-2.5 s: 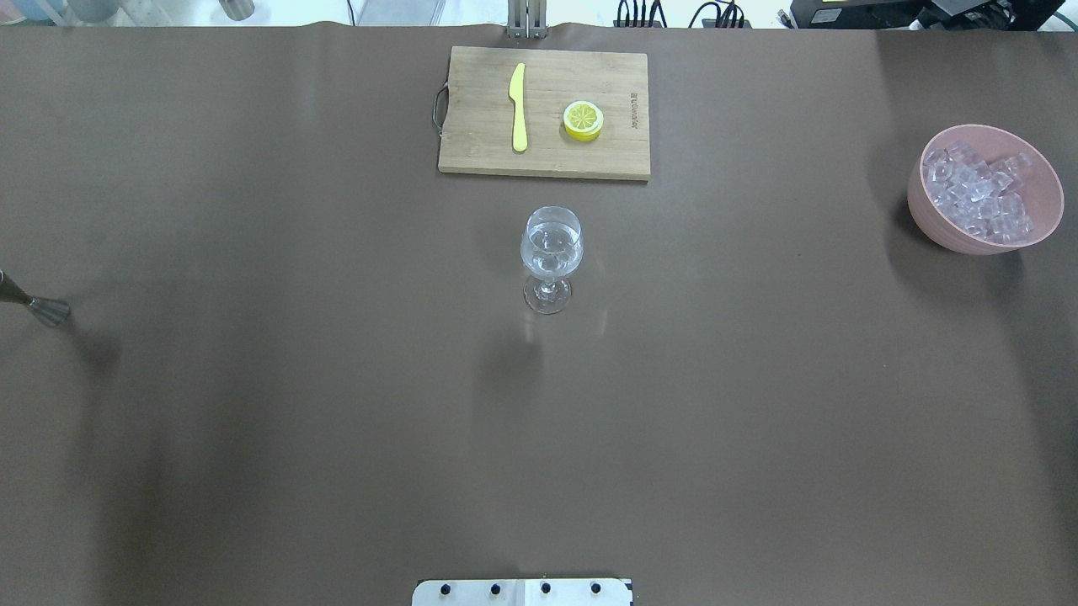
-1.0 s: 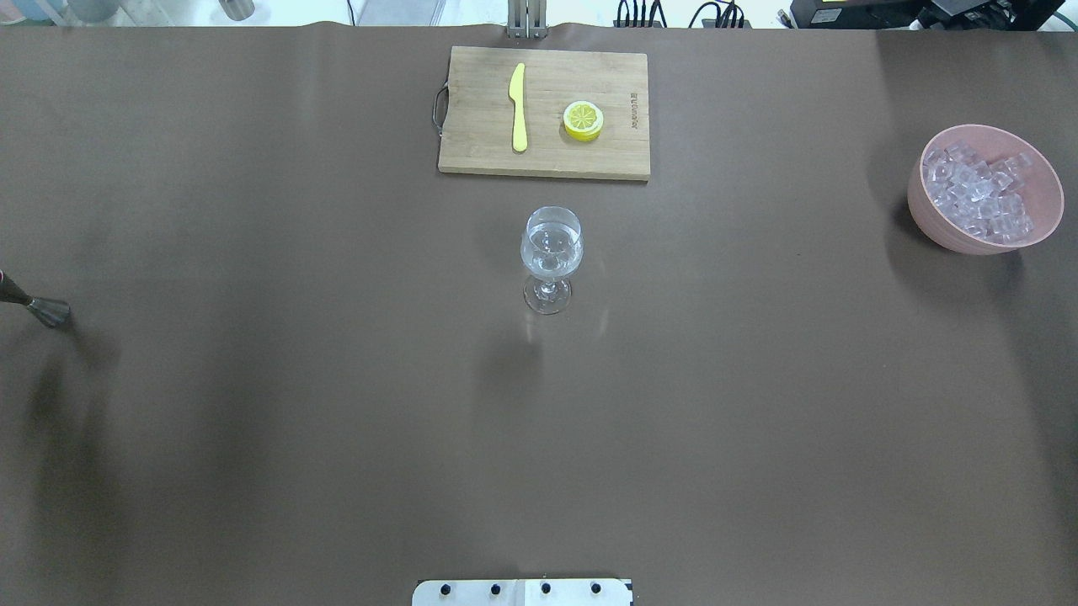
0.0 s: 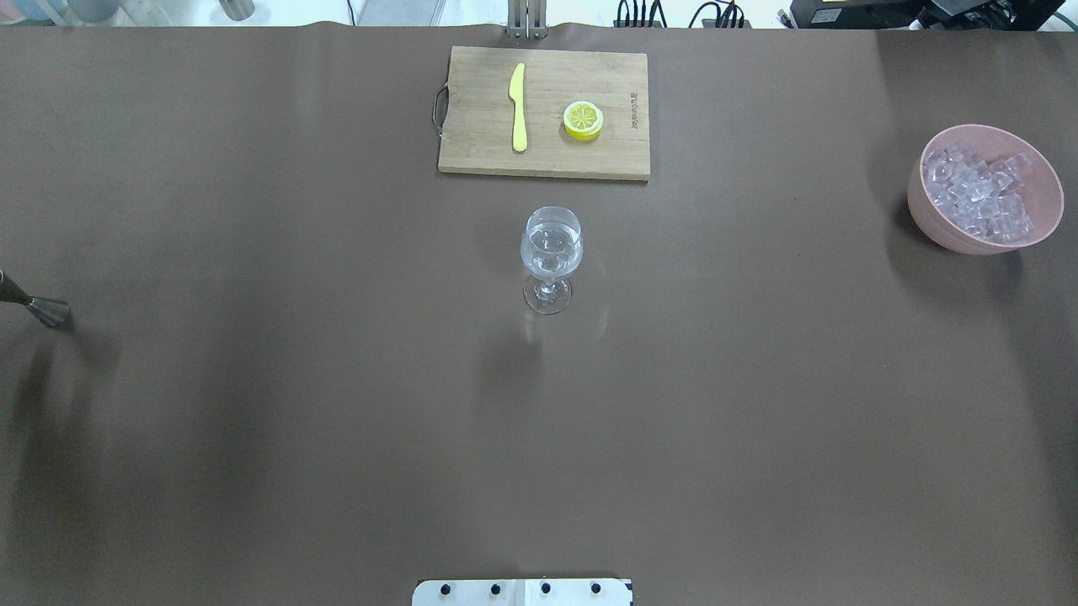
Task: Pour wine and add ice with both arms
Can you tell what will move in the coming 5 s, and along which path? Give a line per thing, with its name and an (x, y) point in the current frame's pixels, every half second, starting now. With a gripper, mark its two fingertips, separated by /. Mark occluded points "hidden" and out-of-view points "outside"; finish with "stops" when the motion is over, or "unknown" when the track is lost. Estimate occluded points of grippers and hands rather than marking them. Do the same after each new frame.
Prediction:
robot's left gripper: outside outside outside outside/(10, 337) outside/(16, 335) outside/(11, 327) outside/(5, 310) outside/(14, 308) outside/(17, 323) outside outside

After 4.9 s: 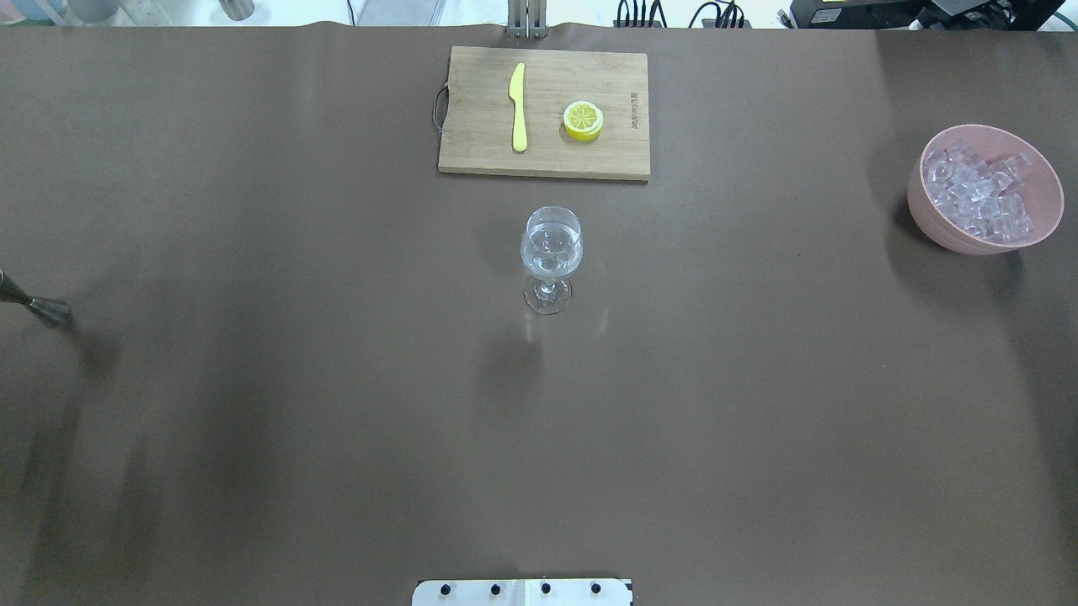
robot's left gripper: outside outside outside outside outside/(56, 198) (30, 245)/(109, 248) (26, 309)/(98, 309) (6, 335)/(72, 336) outside/(45, 341) (5, 337)/(68, 343) outside/(54, 337)

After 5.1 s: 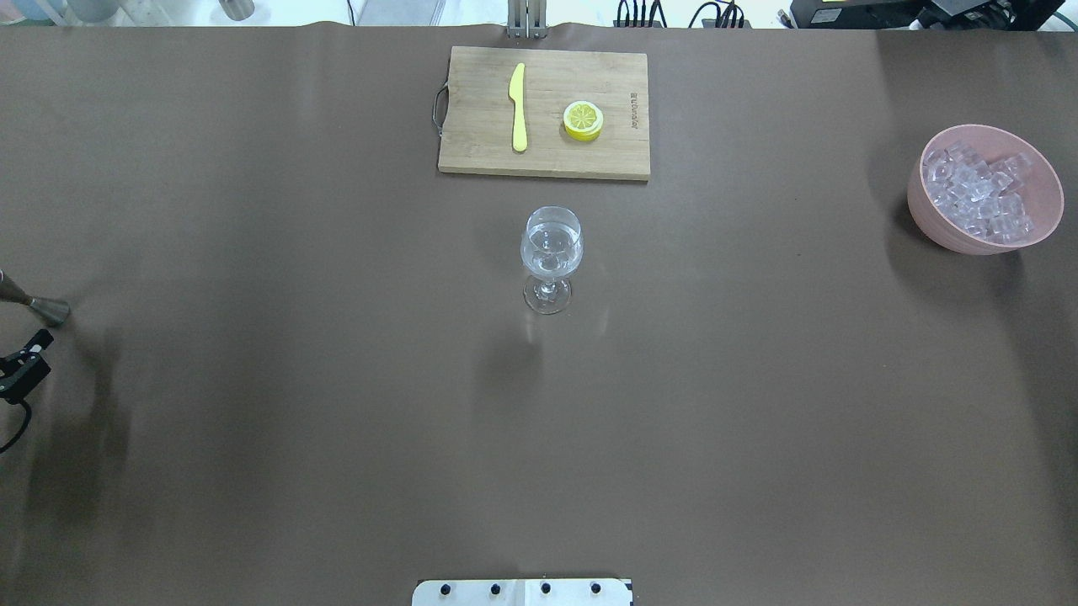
robot's left gripper: outside/(46, 333) outside/(40, 319) outside/(47, 305) outside/(53, 298) (15, 283)/(62, 288) (9, 286)/(55, 291) (4, 288)/(50, 293) (6, 289)/(51, 294) (8, 289)/(51, 293) (21, 290)/(35, 292) (27, 289)/(41, 291)

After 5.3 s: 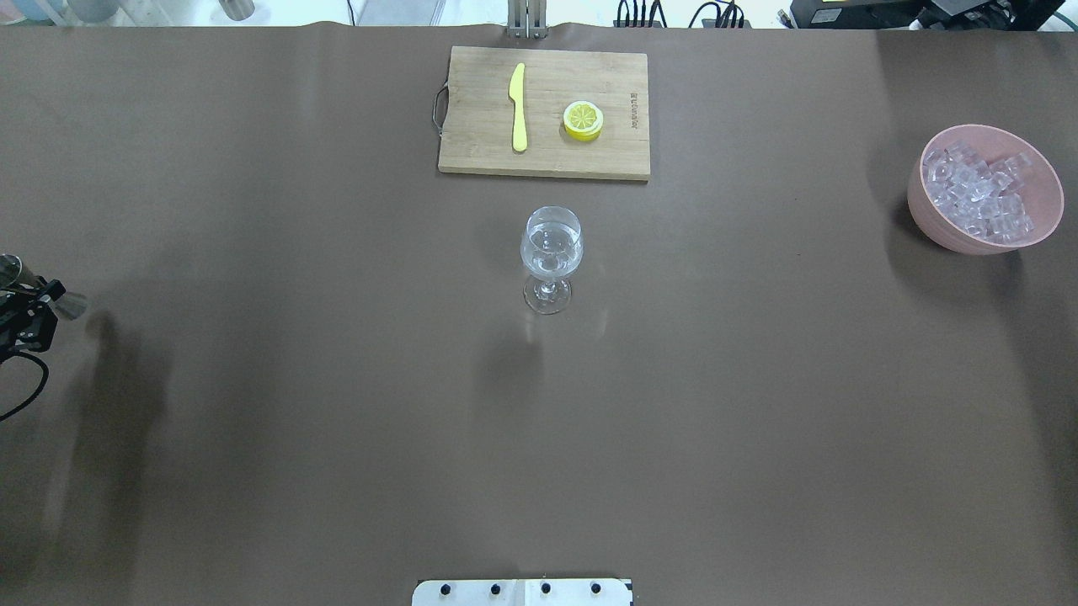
steel jigger: (37, 286) (87, 269) (185, 267) (294, 271) (383, 267) (444, 274) (485, 270) (505, 256) stops
robot's left gripper: (47, 281)/(60, 284) (98, 265)/(110, 270) (203, 258)/(214, 265) (318, 267)/(327, 278) (397, 267)/(407, 279) (458, 276)/(467, 288) (486, 278)/(495, 291) (509, 264)/(519, 278) (502, 250)/(513, 263) stops

